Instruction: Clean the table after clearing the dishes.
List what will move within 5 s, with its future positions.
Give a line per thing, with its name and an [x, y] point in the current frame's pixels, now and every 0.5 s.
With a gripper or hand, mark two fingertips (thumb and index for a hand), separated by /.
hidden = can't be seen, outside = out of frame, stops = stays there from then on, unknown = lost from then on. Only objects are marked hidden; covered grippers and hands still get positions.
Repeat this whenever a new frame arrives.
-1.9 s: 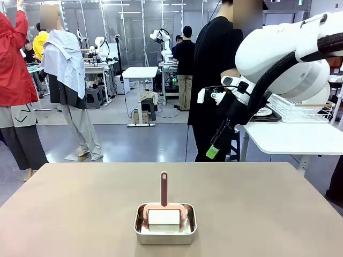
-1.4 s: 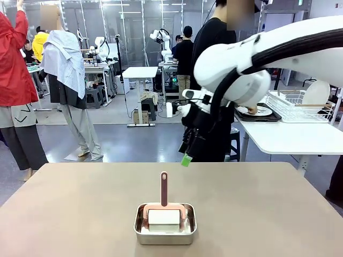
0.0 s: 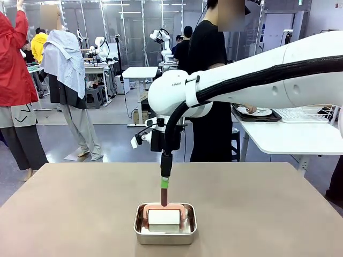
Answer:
pink lint roller: [164, 207] [164, 207] [164, 208] [165, 205] [180, 193] [213, 173] [215, 181] [213, 186] [212, 187] [225, 189] [239, 190]
human hand on the left: [256, 109]/[251, 112] [255, 111]/[251, 114] outside outside outside outside outside outside outside outside [257, 95]/[257, 100]
robot's right gripper: [165, 179]/[163, 189] [164, 188]/[162, 196] [162, 193]/[161, 196] [162, 194]/[162, 196] [169, 174]/[168, 176] [217, 159]/[214, 160] [223, 174]/[219, 171] [223, 175]/[219, 172] [222, 181]/[218, 178] [227, 185]/[224, 181] [248, 183]/[244, 180]

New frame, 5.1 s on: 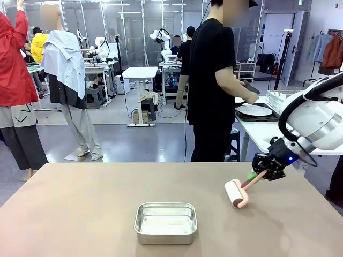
pink lint roller: [241, 191] [267, 188] [268, 188] [269, 188] [270, 188] [271, 188] [276, 187] [290, 184] [303, 182] [308, 165] [308, 164]
white round plate: [255, 111] [255, 111] [255, 111] [255, 111] [255, 111] [255, 111] [255, 111] [255, 111] [255, 111] [253, 107] [252, 100]
dark gray cloth: [250, 89] [254, 89] [254, 87] [255, 85] [256, 83] [257, 81] [254, 82] [247, 87] [240, 92] [245, 92] [247, 97]
human hand on the left: [257, 95]/[257, 100] [251, 86]/[251, 92] [252, 84]/[252, 90] [253, 83]/[253, 89] [254, 82]/[255, 88] [255, 81]/[256, 86] [257, 85]/[257, 90] [260, 96]/[259, 102] [263, 108]/[260, 113] [255, 106]/[253, 112] [250, 96]/[248, 102]
human hand on the right: [245, 84]/[247, 87] [248, 79]/[251, 75] outside outside outside outside outside outside outside outside outside
robot's right gripper: [253, 182]/[249, 179] [277, 177]/[273, 175] [279, 177]/[274, 175] [279, 177]/[274, 175] [279, 175]/[274, 173] [276, 176]/[271, 175] [286, 176]/[280, 175] [301, 176]/[295, 176] [309, 169]/[303, 169] [313, 149]/[307, 149] [315, 150]/[309, 150]

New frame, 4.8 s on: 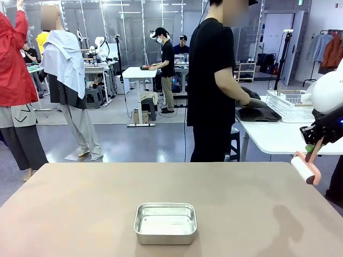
pink lint roller: [308, 164] [308, 164] [267, 145] [226, 125] [187, 132] [167, 165] [171, 179] [168, 191] [165, 204] [163, 210] [163, 210]
white round plate: [250, 102] [256, 96] [277, 96] [299, 95] [312, 94] hidden hidden hidden hidden hidden hidden
human hand on the left: [249, 99]/[247, 104] [251, 92]/[250, 98] outside outside outside outside outside outside outside outside outside
robot's right gripper: [314, 150]/[308, 150] [315, 150]/[309, 150] [315, 150]/[309, 150] [266, 115]/[261, 117] [177, 112]/[175, 117] [170, 165]/[169, 171] [170, 162]/[170, 168] [164, 180]/[164, 185] [161, 193]/[160, 197] [160, 197]/[159, 203] [161, 188]/[160, 204]

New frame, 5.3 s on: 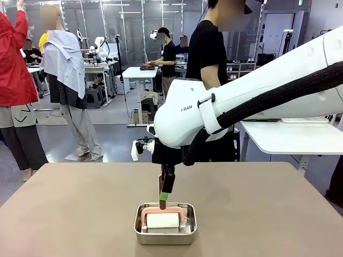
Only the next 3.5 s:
human hand on the left: outside outside outside [138, 141]/[133, 145] [138, 148]/[134, 152] [138, 155]/[134, 159] [137, 161]/[133, 165] [131, 162]/[127, 166]
human hand on the right: outside outside outside outside outside outside [200, 162]/[204, 166] [188, 162]/[192, 167]
robot's right gripper: [162, 183]/[161, 200] [163, 180]/[162, 198] [163, 180]/[162, 198] [177, 168]/[171, 180] [268, 154]/[262, 146] outside [337, 176]/[334, 156] [339, 179]/[336, 159]

